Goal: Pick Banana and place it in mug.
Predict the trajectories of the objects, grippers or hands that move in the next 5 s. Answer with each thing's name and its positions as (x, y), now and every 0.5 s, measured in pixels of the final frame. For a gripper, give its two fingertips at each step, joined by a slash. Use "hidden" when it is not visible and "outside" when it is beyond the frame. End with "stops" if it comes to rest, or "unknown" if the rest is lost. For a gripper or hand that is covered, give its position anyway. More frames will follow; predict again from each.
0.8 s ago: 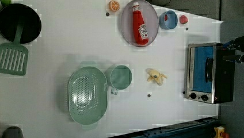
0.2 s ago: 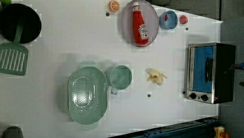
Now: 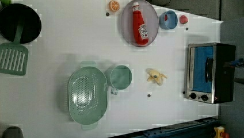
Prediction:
peeled yellow toy banana: (156, 77) (156, 77) (156, 77) (156, 77) (158, 76) (161, 74) (170, 71) (194, 68) (195, 72) (159, 78) (136, 77)
black robot gripper: (223, 65)/(234, 80) (187, 74)/(199, 81) (165, 75)/(176, 77) (153, 79)/(162, 78) (152, 81)/(160, 80) (157, 79)/(163, 78) (168, 75)/(173, 76) (190, 74)/(195, 74) (190, 77)/(195, 78) (155, 84)/(160, 84) (134, 82)/(138, 83)

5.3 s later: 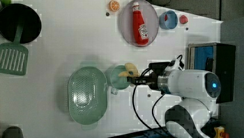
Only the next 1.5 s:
peeled yellow toy banana: (130, 74) (123, 76) (119, 76) (119, 76)
black robot gripper: (127, 79)/(132, 80) (123, 84)/(129, 83) (141, 79)/(151, 79) (167, 69)/(177, 71)

